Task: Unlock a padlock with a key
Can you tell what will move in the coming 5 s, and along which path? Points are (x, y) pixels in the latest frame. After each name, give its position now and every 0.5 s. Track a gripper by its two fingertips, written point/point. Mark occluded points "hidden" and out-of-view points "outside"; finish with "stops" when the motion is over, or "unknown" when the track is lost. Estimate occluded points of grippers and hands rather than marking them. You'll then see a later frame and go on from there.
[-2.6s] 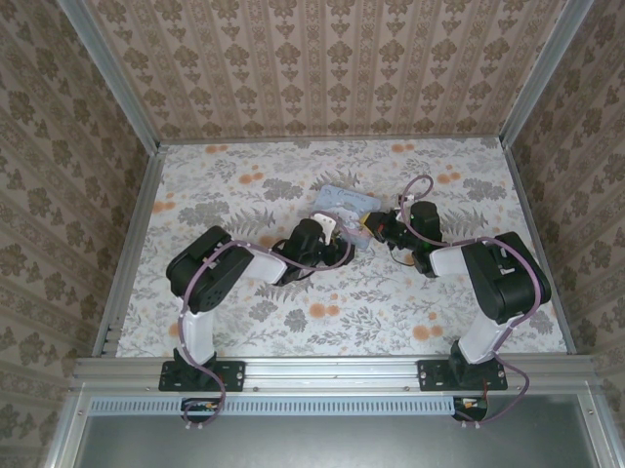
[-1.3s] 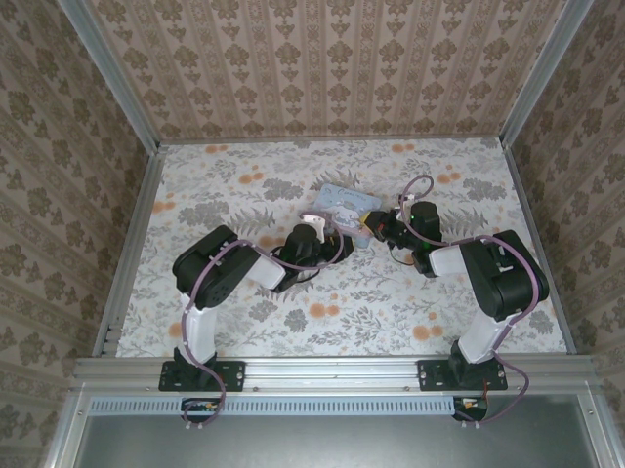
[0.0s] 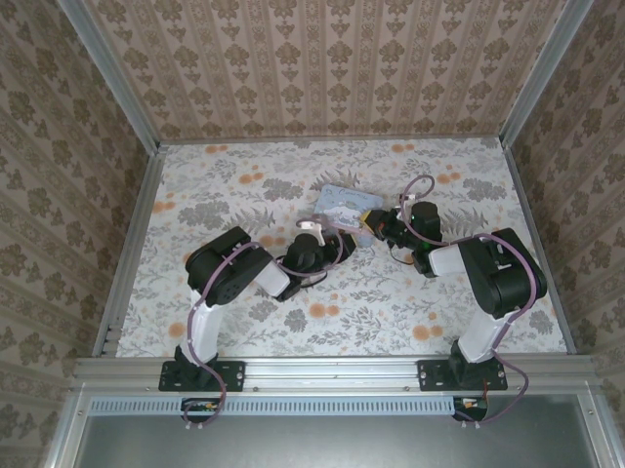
small silver key: (359, 222) (359, 222) (359, 222) (359, 222) (359, 222) (359, 222) (361, 222) (361, 228) (356, 244) (352, 261) (354, 260)
robot's left gripper: (349, 239)/(357, 236) (348, 242)/(357, 237) (348, 242)/(358, 237) (350, 246)/(360, 240) (348, 241)/(356, 236) (348, 240)/(352, 237) (349, 238)/(350, 237) (342, 241)/(343, 240) (339, 246)/(340, 245) (341, 250)/(341, 249) (343, 252)/(344, 251)
robot's right gripper: (362, 215)/(362, 215) (361, 215)/(362, 215) (361, 215)/(362, 215) (361, 214)/(361, 215) (361, 214)/(361, 215) (361, 214)/(361, 215) (361, 215)/(362, 215) (360, 231)/(360, 232) (354, 272)/(354, 273) (352, 265)/(352, 266) (356, 257)/(357, 258)

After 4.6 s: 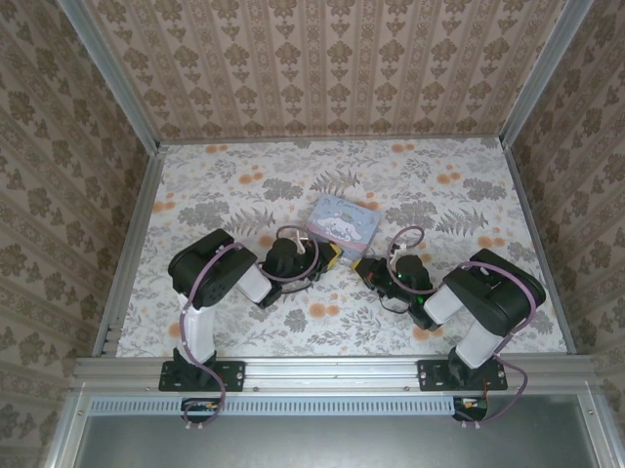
small blue padlock: (339, 254) (341, 252) (343, 250) (345, 249) (346, 248) (348, 248) (352, 249) stops
small silver key: (351, 264) (355, 259) (359, 254) (368, 255) (369, 260) (365, 263) (363, 263) (362, 261) (362, 258) stops
robot's left gripper: (342, 250)/(342, 249) (343, 251)/(344, 250) (345, 247)/(345, 246) (347, 245)/(347, 243) (349, 243)/(349, 242) (350, 244)/(351, 243) stops
robot's right gripper: (353, 263)/(353, 263) (357, 252)/(358, 253) (363, 249)/(363, 249) (373, 254)/(373, 254) (373, 260)/(373, 260) (368, 264)/(368, 265) (366, 263)/(366, 263) (367, 261)/(367, 261) (367, 257)/(367, 257) (368, 256)/(368, 256) (369, 252)/(369, 252)

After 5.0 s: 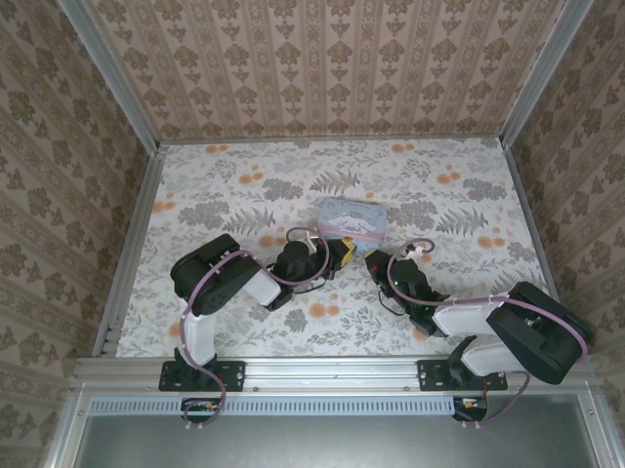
robot's right gripper: (369, 252)/(369, 252) (367, 251)/(367, 252) (367, 250)/(367, 251) (366, 249)/(366, 249) (366, 249)/(366, 249) (366, 249)/(366, 249) (366, 250)/(366, 250) (364, 251)/(365, 251) (360, 250)/(360, 251) (361, 249)/(361, 250) (355, 249)/(355, 250)

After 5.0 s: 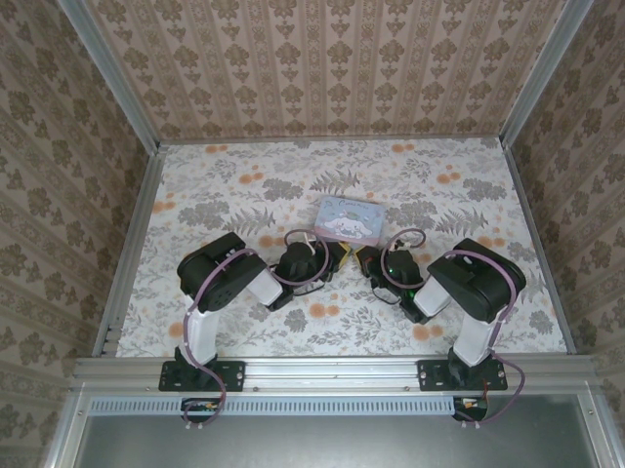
robot's right gripper: (355, 249)/(355, 250) (352, 247)/(352, 247) (344, 238)/(350, 253) (359, 251)/(371, 262) (354, 267)/(371, 266) (350, 271)/(365, 263) (351, 270)/(363, 261) (349, 268)/(357, 262) (352, 264)/(358, 259) (346, 255)/(350, 252) (346, 253)/(347, 252)

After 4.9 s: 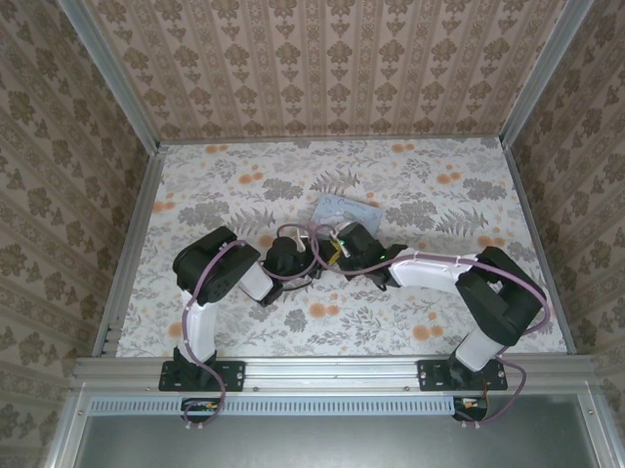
robot's left gripper: (343, 248)/(343, 247) (343, 248)/(343, 247) (344, 250)/(344, 249) (344, 252)/(345, 251) (340, 262)/(345, 253) (327, 242)/(335, 232) (297, 218)/(317, 211) (287, 200)/(311, 196) (287, 208)/(312, 205) (289, 210)/(314, 208) (293, 207)/(318, 205)
robot's right gripper: (346, 253)/(347, 252) (341, 257)/(350, 255) (343, 256)/(355, 255) (345, 254)/(357, 256) (348, 241)/(359, 245) (354, 231)/(365, 235) (353, 243)/(364, 246) (357, 253)/(370, 256) (353, 256)/(365, 257) (346, 255)/(358, 256) (345, 252)/(358, 252)

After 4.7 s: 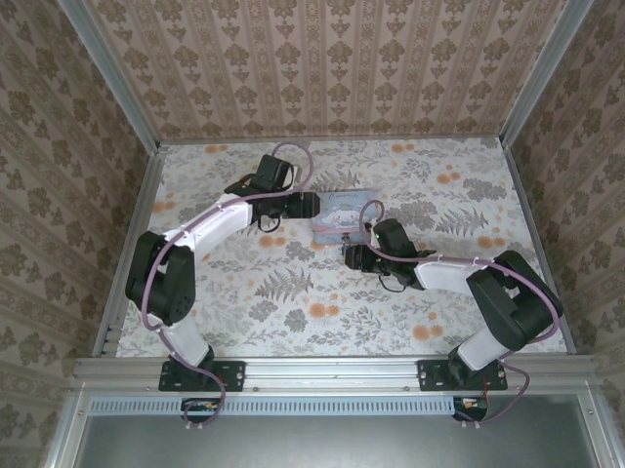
small blue padlock: (346, 249) (346, 249) (346, 248) (348, 248) (358, 248) (362, 246) (362, 244) (363, 241) (365, 237) (371, 226) (377, 235)
small silver key: hidden hidden hidden hidden hidden hidden hidden hidden (361, 248) (368, 237) (375, 245)
robot's left gripper: (292, 206)/(316, 204) (294, 208)/(318, 206) (296, 209)/(320, 207) (296, 208)/(320, 206) (318, 208)/(344, 215) (320, 215)/(344, 226) (325, 216)/(346, 226) (328, 215)/(347, 224) (333, 216)/(351, 225) stops
robot's right gripper: (346, 255)/(358, 255) (344, 253)/(356, 253) (343, 251)/(353, 252) (345, 250)/(346, 250) (357, 254)/(358, 254) (358, 254)/(360, 254) (356, 249)/(357, 250) (361, 240)/(361, 240) (367, 234)/(368, 235) (370, 229)/(371, 230) (383, 220)/(384, 221)

